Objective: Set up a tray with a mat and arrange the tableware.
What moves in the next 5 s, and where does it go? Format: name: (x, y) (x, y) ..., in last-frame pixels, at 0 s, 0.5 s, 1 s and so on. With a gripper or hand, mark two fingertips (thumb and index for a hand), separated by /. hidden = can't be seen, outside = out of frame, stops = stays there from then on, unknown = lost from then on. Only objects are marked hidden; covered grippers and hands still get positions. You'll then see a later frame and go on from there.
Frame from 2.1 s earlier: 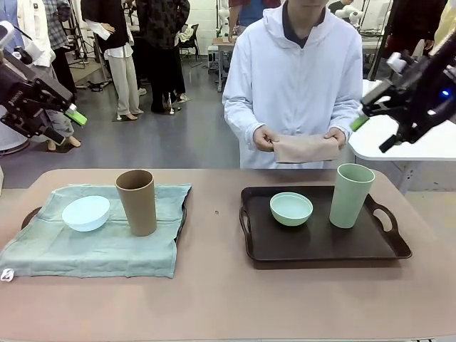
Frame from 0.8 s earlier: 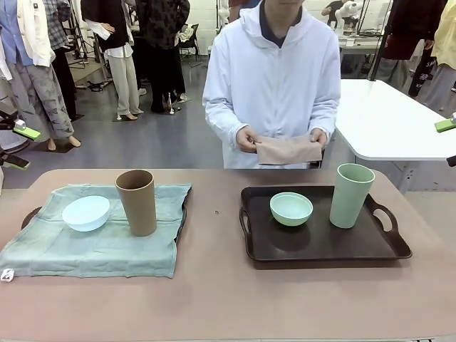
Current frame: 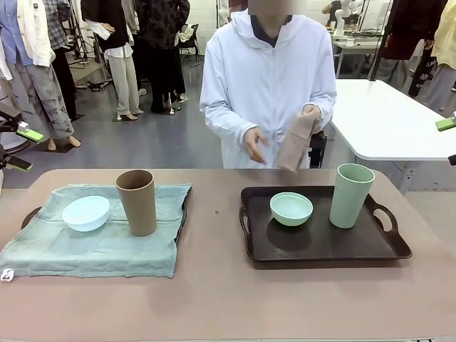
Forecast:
beige cloth mat: (296, 141) (292, 152) (290, 149) (289, 147) (291, 146) (293, 148) (287, 151) (289, 140) (280, 139) (281, 141) (285, 139)
hand on the left: (267, 144)/(264, 162) (289, 116)/(290, 128) (289, 115)/(290, 124) (288, 113)/(291, 121) (287, 112)/(289, 119) (274, 119)/(276, 125) (244, 120)/(246, 126) (235, 111)/(239, 117) (261, 97)/(260, 104) (287, 93)/(283, 100) (280, 99)/(276, 104)
hand on the right: (303, 113)/(307, 118) (293, 117)/(298, 126) (292, 114)/(298, 123) (291, 112)/(297, 121) (293, 111)/(299, 118) (307, 120)/(312, 125) (339, 124)/(343, 131) (347, 120)/(350, 128) (328, 127)/(329, 136) (297, 105)/(301, 114) (298, 94)/(299, 99)
robot's left gripper: (41, 142)/(31, 168) (41, 142)/(31, 168) (55, 139)/(42, 164) (122, 125)/(100, 144) (177, 150)/(150, 162) (211, 160)/(185, 169) (214, 161)/(187, 169) (221, 171)/(194, 178) (244, 176)/(218, 181) (260, 179)/(234, 184) (260, 178)/(234, 183)
robot's right gripper: (451, 162)/(438, 129) (450, 162)/(438, 129) (451, 160)/(439, 131) outside (440, 142)/(452, 144) (423, 149)/(431, 152) (423, 150)/(431, 153) (411, 159)/(428, 170) (394, 164)/(414, 182) (372, 168)/(389, 186) (374, 165)/(390, 183)

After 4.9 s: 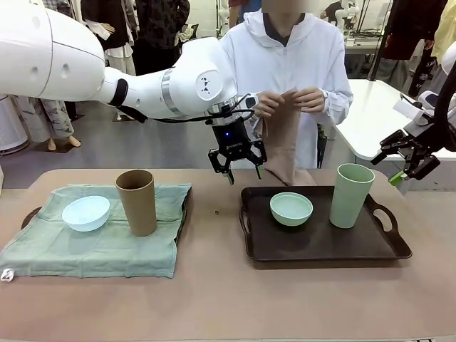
light green bowl: (291, 209) (291, 209) (291, 209) (291, 209) (291, 209) (291, 209) (291, 209) (291, 209) (291, 208) (291, 205) (291, 195)
tall green cup: (351, 195) (351, 195) (351, 195) (350, 195) (345, 195) (344, 195) (343, 194) (342, 194) (342, 193) (344, 190) (358, 171)
beige cloth mat: (284, 140) (289, 133) (290, 137) (290, 141) (286, 143) (286, 144) (287, 145) (287, 146) (289, 143) (291, 131) (287, 109)
hand on the left: (283, 99)/(279, 105) (266, 98)/(266, 103) (276, 94)/(275, 99) (284, 91)/(283, 97) (287, 90)/(288, 99) (286, 95)/(288, 102) (270, 102)/(272, 109) (255, 110)/(257, 116) (238, 109)/(240, 114) (228, 88)/(228, 94) (230, 50)/(226, 56)
hand on the right: (294, 95)/(295, 100) (315, 93)/(315, 98) (302, 91)/(303, 97) (292, 92)/(294, 98) (293, 95)/(294, 102) (294, 97)/(297, 104) (305, 103)/(307, 110) (316, 109)/(316, 115) (333, 109)/(334, 116) (353, 91)/(353, 98) (358, 48)/(354, 57)
robot's left gripper: (260, 178)/(234, 183) (266, 186)/(240, 190) (276, 193)/(250, 196) (279, 196)/(254, 198) (277, 195)/(252, 197) (278, 196)/(253, 198) (282, 206)/(257, 207) (278, 210)/(261, 210) (276, 208)/(268, 209) (273, 208)/(272, 208) (271, 200)/(270, 200)
robot's right gripper: (374, 165)/(390, 183) (372, 169)/(388, 187) (367, 175)/(383, 192) (354, 173)/(369, 192) (344, 181)/(360, 201) (340, 189)/(359, 208) (333, 194)/(352, 212) (331, 199)/(344, 211) (330, 199)/(342, 211) (335, 204)/(339, 208) (344, 178)/(360, 194)

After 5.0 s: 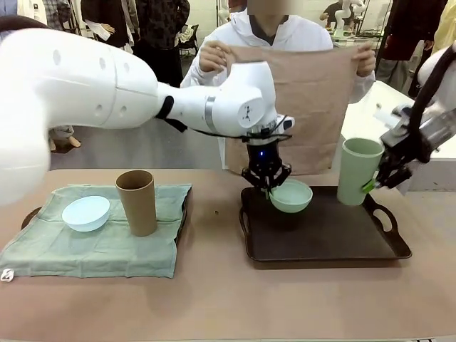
light green bowl: (291, 195) (312, 160) (324, 138) (324, 137) (324, 138) (324, 138) (324, 138) (324, 138) (324, 138) (321, 143) (306, 167)
tall green cup: (358, 171) (383, 133) (399, 109) (400, 107) (400, 107) (400, 107) (400, 107) (400, 107) (400, 107) (398, 114) (386, 150)
beige cloth mat: (287, 109) (286, 107) (291, 124) (310, 164) (322, 196) (325, 224) (325, 234) (323, 231) stops
hand on the left: (230, 50)/(226, 56) (223, 58)/(222, 65) (228, 84)/(228, 91) (246, 138)/(245, 145) (253, 187)/(253, 195) (255, 211)/(253, 226) (241, 192)/(234, 207) (239, 182)/(234, 192) (237, 165)/(232, 168) outside outside
hand on the right: (358, 48)/(354, 57) (362, 45)/(358, 53) (370, 71)/(368, 78) (389, 135)/(394, 143) (412, 186)/(420, 194) (411, 212)/(421, 225) (374, 194)/(386, 203) (358, 179)/(366, 185) (338, 158)/(331, 164) outside outside
robot's left gripper: (271, 200)/(270, 200) (287, 164)/(285, 164) (297, 139)/(296, 140) (298, 142)/(296, 142) (298, 142)/(296, 142) (298, 142)/(296, 142) (298, 142)/(296, 142) (298, 142)/(296, 142) (298, 142)/(296, 142) (298, 142)/(296, 143) (283, 166)/(281, 167)
robot's right gripper: (344, 178)/(360, 194) (373, 137)/(390, 157) (383, 118)/(402, 138) (382, 116)/(401, 136) (382, 116)/(401, 136) (382, 116)/(401, 136) (381, 116)/(401, 136) (381, 116)/(401, 136) (381, 116)/(401, 136) (381, 116)/(401, 137) (369, 154)/(390, 174)

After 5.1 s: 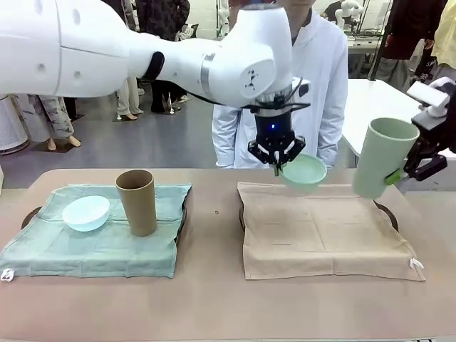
light green bowl: (303, 172) (298, 183) (296, 186) (293, 192) (292, 199) (290, 205) (289, 209) stops
tall green cup: (383, 157) (374, 171) (369, 178) (361, 187) (354, 192) (349, 196) stops
robot's left gripper: (281, 173)/(279, 173) (277, 186)/(276, 186) (276, 187)/(275, 187) (272, 194)/(271, 194) (271, 203)/(270, 203) (272, 208)/(271, 208) (282, 208)/(258, 209) (280, 204)/(258, 206) (274, 185)/(245, 186) (260, 167)/(227, 166) (245, 143)/(209, 141)
robot's right gripper: (366, 162)/(386, 181) (358, 178)/(375, 196) (357, 179)/(374, 197) (346, 192)/(361, 207) (342, 194)/(355, 209) (338, 201)/(350, 215) (338, 198)/(353, 215) (348, 199)/(363, 217) (373, 184)/(387, 200) (407, 152)/(398, 163) (420, 152)/(390, 162)

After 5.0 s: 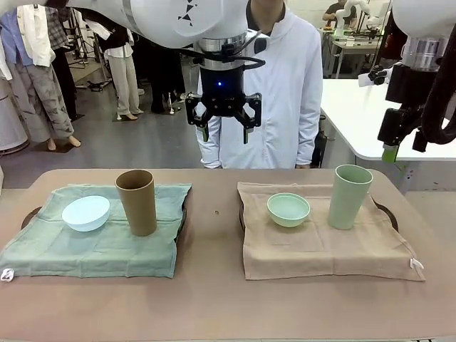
robot's left gripper: (245, 143)/(209, 141) (247, 153)/(212, 150) (248, 151)/(212, 149) (248, 151)/(212, 149) (245, 149)/(210, 147) (181, 132)/(147, 135) (119, 133)/(91, 150) (64, 142)/(42, 169) (39, 138)/(30, 171) (38, 139)/(31, 172) (26, 138)/(23, 174)
robot's right gripper: (420, 152)/(390, 162) (424, 153)/(397, 162) (423, 153)/(396, 162) (423, 153)/(396, 162) (425, 153)/(398, 162) (437, 159)/(409, 157) (446, 165)/(418, 156) (453, 165)/(430, 148) outside/(455, 138) outside outside

